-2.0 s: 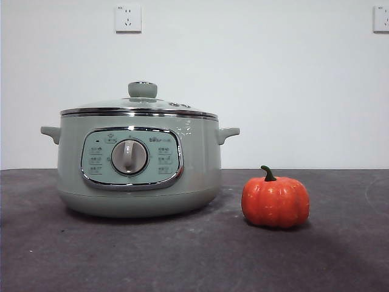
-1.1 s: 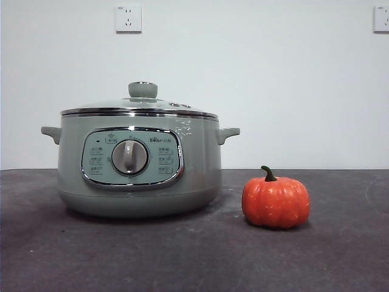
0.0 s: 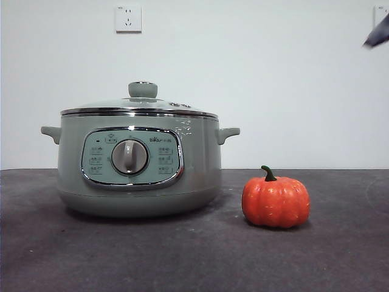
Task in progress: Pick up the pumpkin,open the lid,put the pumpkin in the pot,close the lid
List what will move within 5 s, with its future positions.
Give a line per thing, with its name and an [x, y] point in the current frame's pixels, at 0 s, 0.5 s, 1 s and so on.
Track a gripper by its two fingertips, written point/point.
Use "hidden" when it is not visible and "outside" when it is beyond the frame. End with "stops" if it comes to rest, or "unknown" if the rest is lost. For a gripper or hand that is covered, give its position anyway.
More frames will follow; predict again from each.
orange pumpkin: [275, 201] [275, 201] [275, 201] [274, 201] [293, 52] [334, 0] [337, 0] [337, 0] [337, 0] [320, 0] [230, 32]
glass pot lid with knob: [139, 105] [139, 105] [139, 105] [139, 105] [139, 105] [139, 105] [139, 105] [139, 105] [139, 105] [104, 55] [70, 4]
left gripper: outside outside outside outside outside [111, 45]/[146, 20] [129, 96]/[164, 88] [132, 95]/[157, 91] [133, 94]/[156, 91] [97, 39]/[122, 34] outside
right gripper: [365, 46]/[388, 64] [257, 135]/[307, 147] [246, 193]/[297, 187] [249, 208]/[300, 199] [266, 50]/[324, 58] outside outside outside outside outside [208, 24]/[255, 44]

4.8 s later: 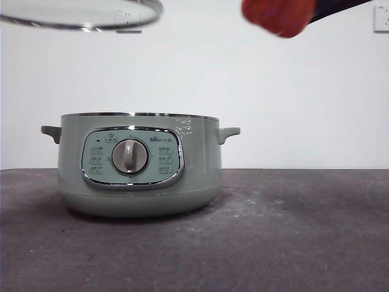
orange pumpkin: [279, 8] [173, 60] hidden hidden hidden hidden hidden hidden hidden hidden hidden
glass pot lid with knob: [70, 4] hidden hidden hidden hidden [76, 19] [116, 61] [132, 90] [139, 100] [139, 101] [140, 103]
left gripper: outside outside outside outside outside [91, 10]/[119, 3] [109, 43]/[134, 38] [125, 74]/[149, 71] [133, 88]/[156, 83] [132, 90]/[156, 86] [134, 92]/[157, 88]
right gripper: [255, 0]/[306, 23] [151, 55]/[194, 71] [144, 147]/[181, 148] [133, 128]/[174, 129] [125, 113]/[168, 115] outside outside outside outside outside outside

